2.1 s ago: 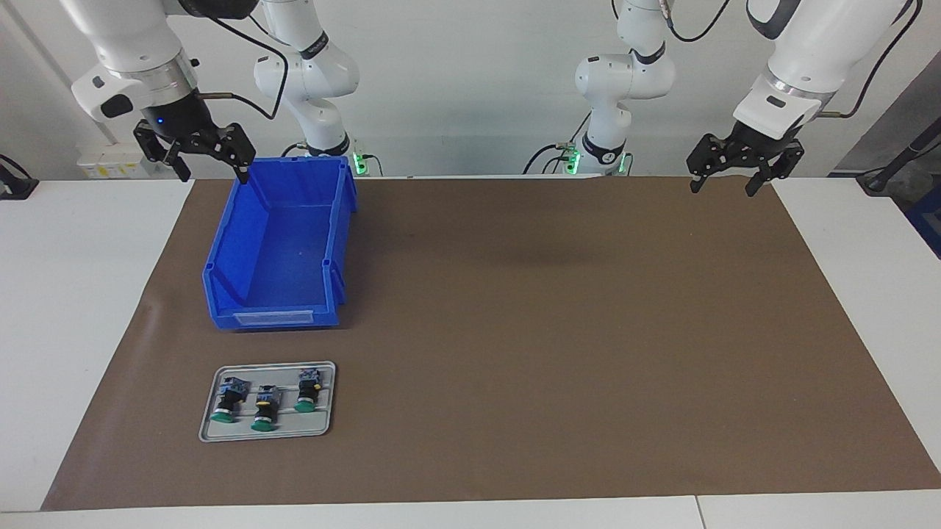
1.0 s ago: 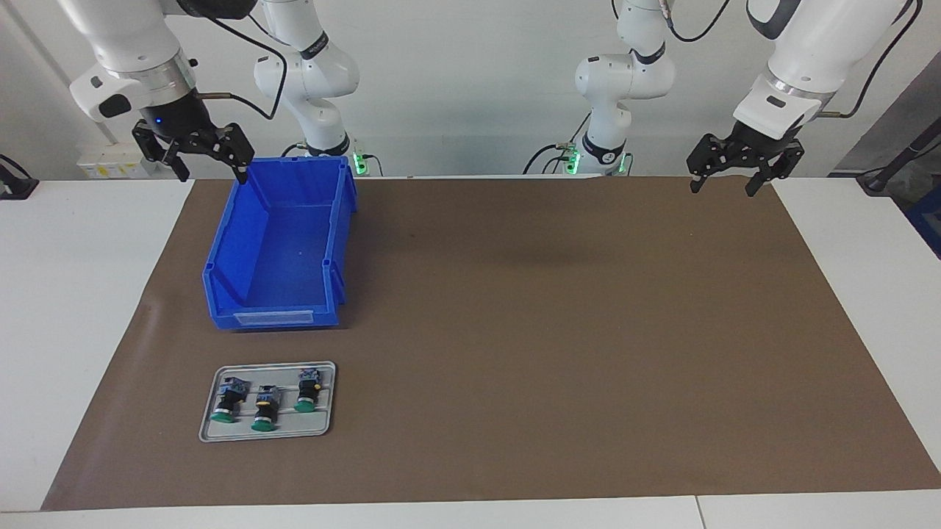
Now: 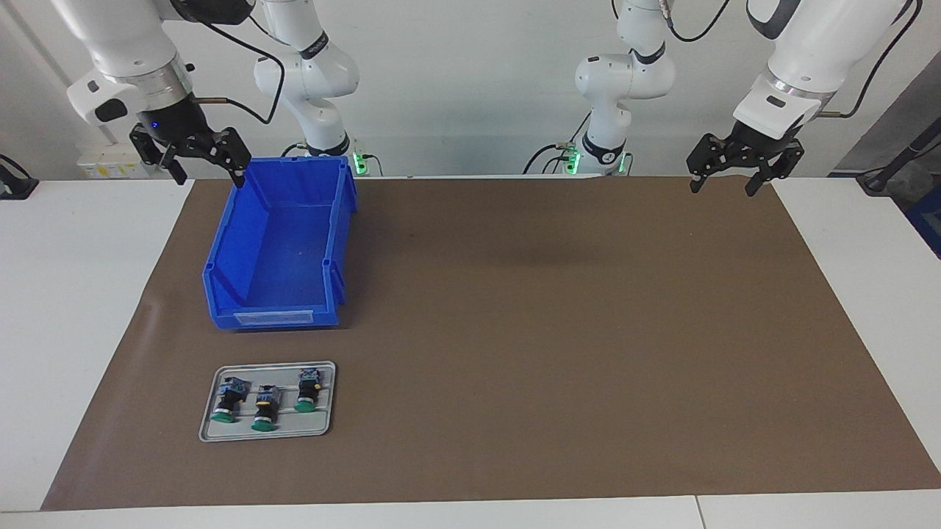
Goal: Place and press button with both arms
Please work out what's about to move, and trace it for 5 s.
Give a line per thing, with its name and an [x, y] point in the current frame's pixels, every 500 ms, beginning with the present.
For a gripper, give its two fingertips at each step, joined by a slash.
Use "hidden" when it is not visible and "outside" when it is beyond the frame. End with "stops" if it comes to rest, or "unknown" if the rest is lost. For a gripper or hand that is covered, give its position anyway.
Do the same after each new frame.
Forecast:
green-capped push button: [266, 408] [266, 408] [266, 408] [266, 408] [266, 408] [266, 408] [265, 408] [263, 405] [305, 381] [373, 346] [422, 325]
robot's right gripper: [185, 180]/[239, 184] [190, 252]/[244, 255] [220, 345]/[269, 347] [233, 377]/[280, 376] [238, 394]/[284, 392] [247, 403]/[287, 402] [253, 407]/[274, 406] [255, 405]/[271, 404] [248, 380]/[261, 387] [349, 341]/[355, 353] [457, 298]/[460, 310]

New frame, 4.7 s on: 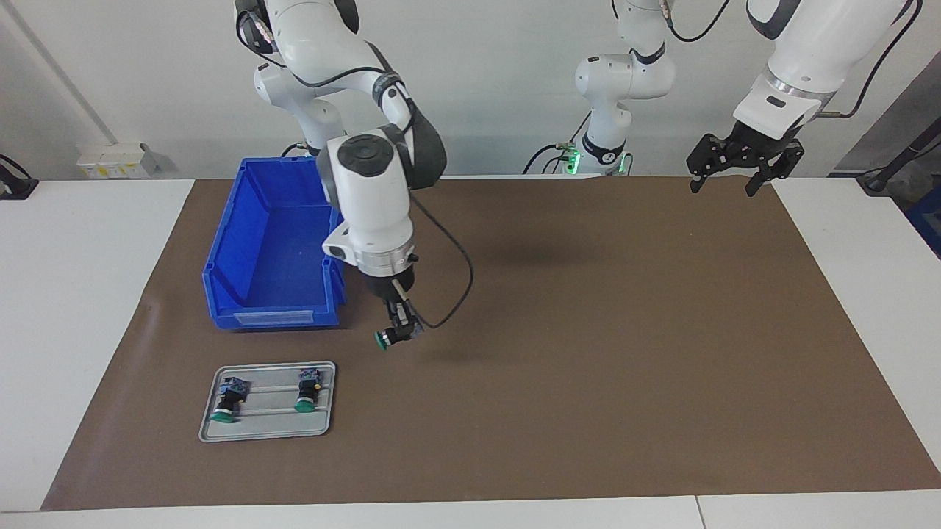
green-capped push button: [398, 334] [436, 319] [474, 305] [497, 297] stops
robot's right gripper: [396, 325]/[401, 338] [475, 290]/[477, 301] [496, 290]/[497, 301] [497, 289]/[498, 306] [460, 283]/[469, 314] [385, 274]/[407, 305] [275, 254]/[310, 279] [204, 228]/[254, 239] [183, 177]/[237, 188] stops

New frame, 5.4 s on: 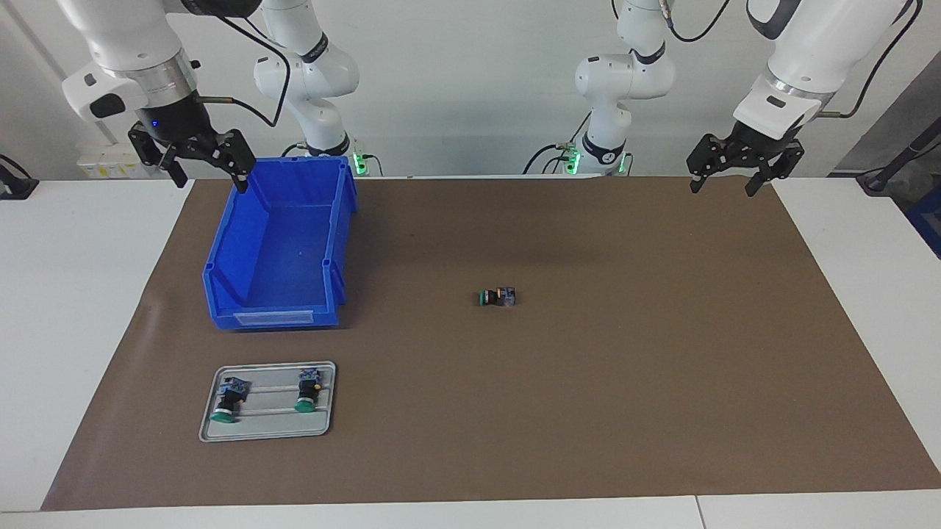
green-capped push button: [497, 297] [497, 297] [497, 297] [497, 297] [497, 297] [497, 297] [497, 297] [497, 297] [497, 297] [504, 299] [542, 311]
robot's left gripper: [698, 188]/[750, 190] [698, 188]/[750, 190] [696, 188]/[748, 190] [675, 188]/[728, 202] [605, 207]/[645, 235] [540, 250]/[561, 282] [498, 274]/[511, 305] [474, 282]/[486, 310] [480, 294]/[486, 309] [496, 300]/[503, 313] [535, 313]/[546, 327]

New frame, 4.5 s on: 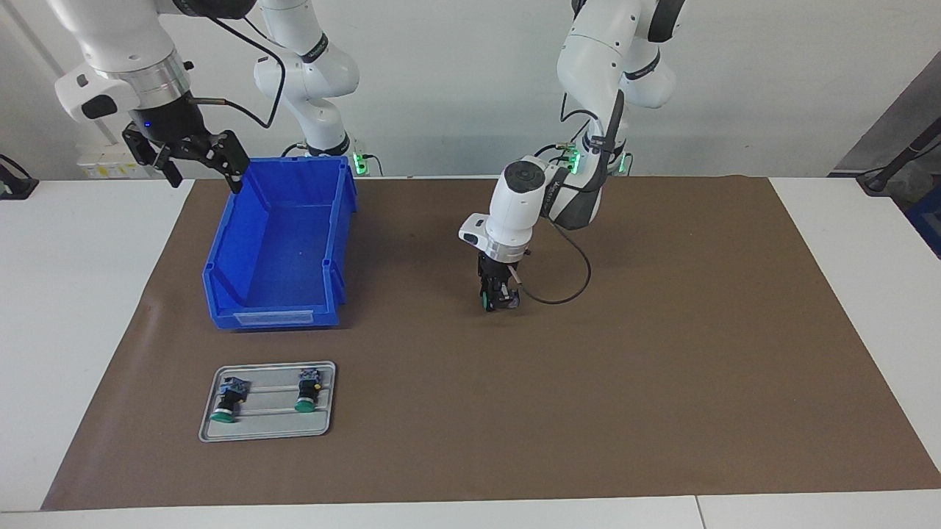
green-capped push button: [500, 298] [538, 310] [553, 311] [553, 306] [556, 295] [563, 284] [568, 280] stops
robot's left gripper: [492, 299]/[499, 312] [534, 312]/[545, 325] [543, 317]/[554, 331] [537, 301]/[547, 316] [545, 282]/[552, 298] [553, 271]/[560, 287] [557, 270]/[565, 286] [566, 262]/[580, 291] [594, 263]/[610, 295] [616, 250]/[634, 280] [610, 269]/[611, 270]

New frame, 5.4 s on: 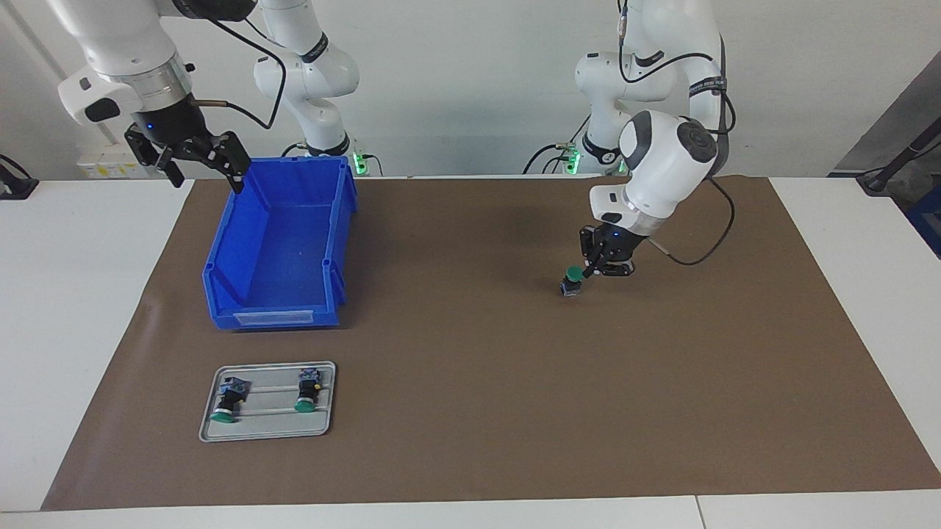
robot's left gripper: [588, 275]/[588, 275] [578, 273]/[579, 273] [579, 274]/[579, 274] [585, 272]/[585, 272] [633, 272]/[633, 272] [660, 253]/[684, 259] [687, 209]/[741, 214] [694, 184]/[747, 184] [709, 182]/[761, 182] stops
robot's right gripper: [182, 183]/[237, 189] [181, 183]/[237, 189] [181, 183]/[237, 189] [181, 183]/[237, 189] [185, 181]/[241, 187] [233, 183]/[290, 184] [376, 199]/[428, 197] [500, 229]/[546, 226] [543, 260]/[584, 253] [557, 272]/[596, 264] [553, 285]/[589, 276]

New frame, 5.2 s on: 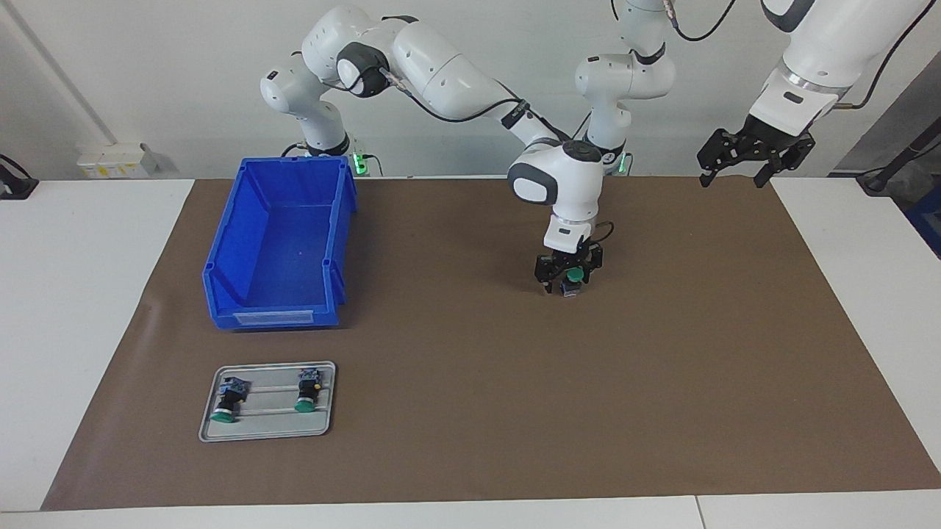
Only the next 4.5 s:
green-capped push button: [572, 281] [572, 281] [572, 282] [533, 281] [460, 280] [357, 287] [271, 290] [266, 280] [287, 273] [291, 274]
robot's right gripper: [550, 292]/[584, 283] [554, 293]/[586, 284] [562, 294]/[579, 289] [566, 294]/[583, 290] [487, 291]/[510, 289] [342, 298]/[367, 296] [252, 306]/[276, 302] [269, 283]/[290, 279] [287, 279]/[305, 276] [288, 283]/[307, 280]

